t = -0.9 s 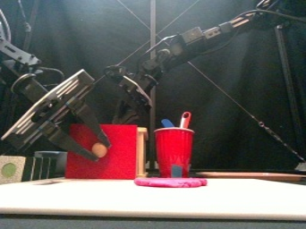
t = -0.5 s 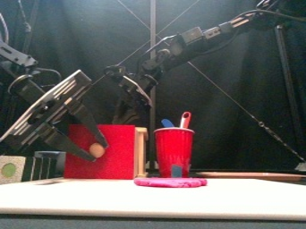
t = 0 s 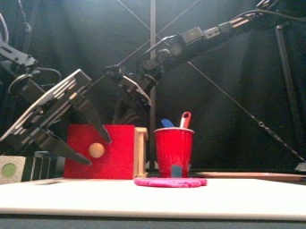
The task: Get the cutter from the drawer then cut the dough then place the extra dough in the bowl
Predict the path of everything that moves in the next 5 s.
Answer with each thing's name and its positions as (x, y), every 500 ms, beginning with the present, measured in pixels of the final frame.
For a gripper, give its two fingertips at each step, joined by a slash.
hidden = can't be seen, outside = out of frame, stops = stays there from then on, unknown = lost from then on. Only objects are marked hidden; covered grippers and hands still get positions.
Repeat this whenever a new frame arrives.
robot's left gripper: (74, 153)/(99, 127) (64, 142)/(90, 116) (68, 90)/(83, 55) (93, 36)/(82, 5) (74, 29)/(58, 7) (72, 44)/(59, 26) (60, 47)/(39, 30) (49, 35)/(18, 14) (46, 32)/(13, 10) (45, 32)/(12, 10) (46, 36)/(14, 14)
robot's right gripper: (120, 130)/(120, 130) (119, 131)/(119, 131) (117, 130)/(117, 130) (110, 123)/(111, 123) (115, 93)/(115, 93) (112, 84)/(118, 96) (105, 104)/(114, 112) (104, 115)/(114, 122) (107, 126)/(115, 131) (109, 133)/(116, 136) (107, 122)/(110, 124)

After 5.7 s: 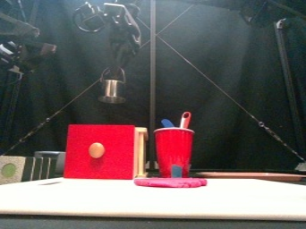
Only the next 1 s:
round metal dough cutter: (112, 88) (175, 104) (211, 113)
robot's left gripper: (49, 49)/(20, 28) (52, 49)/(25, 28) (71, 52)/(57, 34)
robot's right gripper: (111, 65)/(114, 68) (159, 62)/(159, 65) (224, 99)/(223, 102)

